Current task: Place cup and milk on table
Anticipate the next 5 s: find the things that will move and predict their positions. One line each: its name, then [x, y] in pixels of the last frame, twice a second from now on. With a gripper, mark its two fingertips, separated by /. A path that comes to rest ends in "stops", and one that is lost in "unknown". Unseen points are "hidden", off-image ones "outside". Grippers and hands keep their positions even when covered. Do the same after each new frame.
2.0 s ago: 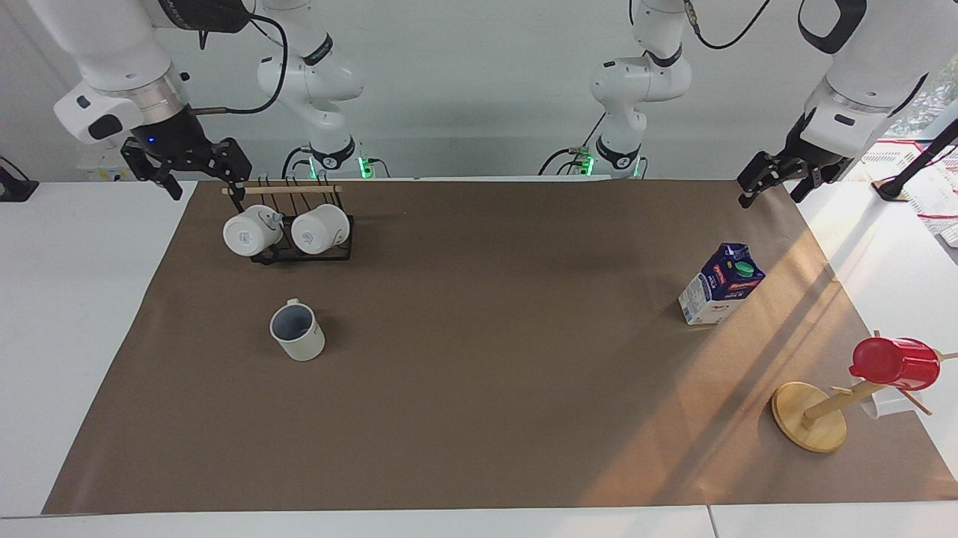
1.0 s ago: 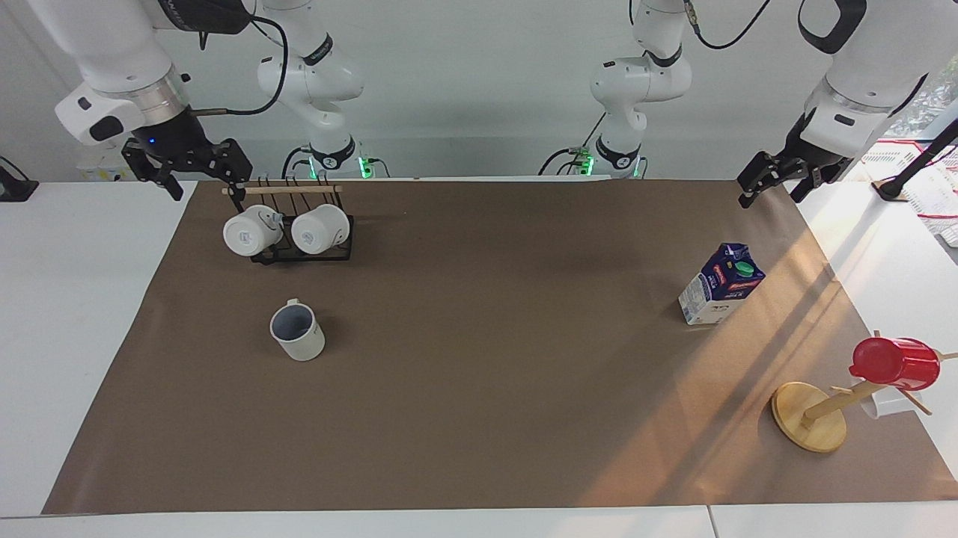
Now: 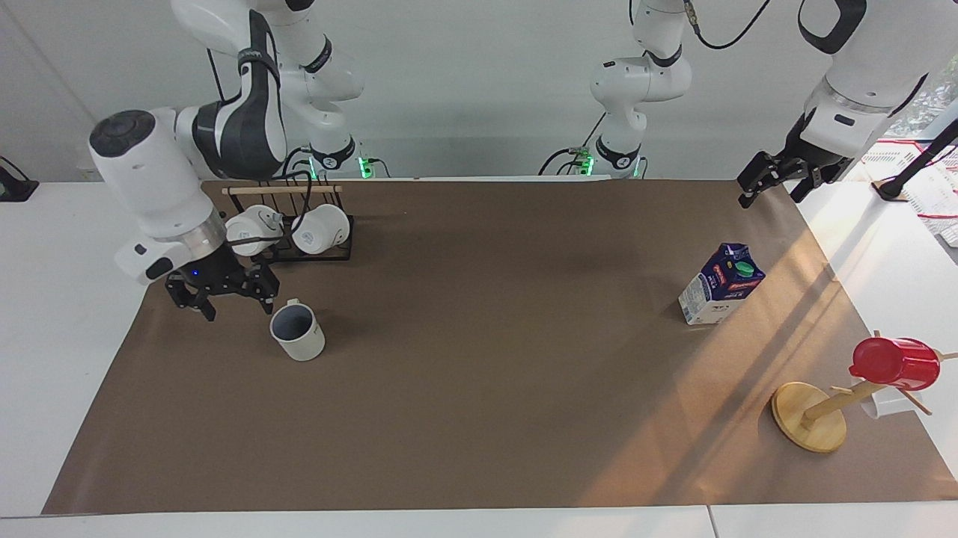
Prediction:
white cup with grey interior: [296, 330] [296, 330] [296, 333] [320, 332] [380, 318] [447, 315] [470, 315] stops
blue and white milk carton: [720, 285] [720, 285] [720, 285] [720, 285] [720, 285] [720, 285] [720, 285] [721, 286] [716, 289] [657, 289] [577, 293]
robot's left gripper: [747, 204]/[796, 198] [747, 204]/[796, 198] [747, 204]/[795, 198] [743, 206]/[791, 200] [741, 234]/[787, 227] [734, 261]/[776, 254] [725, 274]/[766, 266] [728, 276]/[755, 271] [741, 271]/[759, 268] [663, 269]/[682, 266] [570, 271]/[590, 268]
robot's right gripper: [215, 317]/[268, 311] [244, 339]/[291, 331] [260, 352]/[291, 345] [274, 348]/[276, 348] [334, 334]/[336, 333] [446, 330]/[447, 329] [455, 329]/[457, 328] [450, 330]/[458, 324] [421, 313]/[463, 295] [296, 284]/[351, 278] [202, 221]/[258, 228]

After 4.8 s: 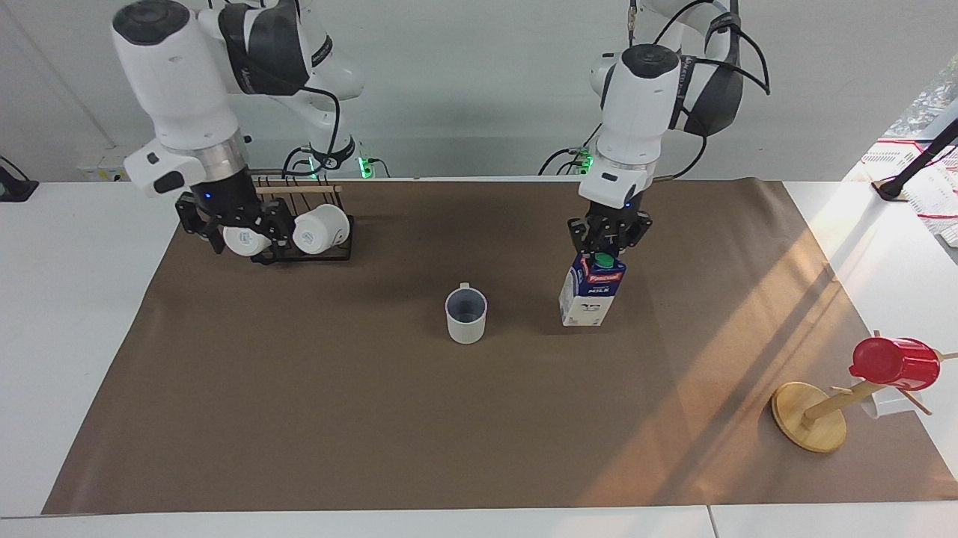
blue and white milk carton: [591, 288] [552, 300] [538, 299] [529, 299] stops
robot's left gripper: [592, 267]/[612, 265] [546, 283]/[566, 279] [527, 285]/[546, 282] [522, 287]/[541, 284] [520, 289]/[539, 286] [513, 288]/[553, 282] [568, 260]/[616, 251] [670, 247]/[716, 240] [748, 211]/[796, 206] [747, 201]/[795, 196] [744, 200]/[791, 195]
robot's right gripper: [224, 250]/[280, 254] [195, 204]/[248, 214] [201, 201]/[256, 209] stops

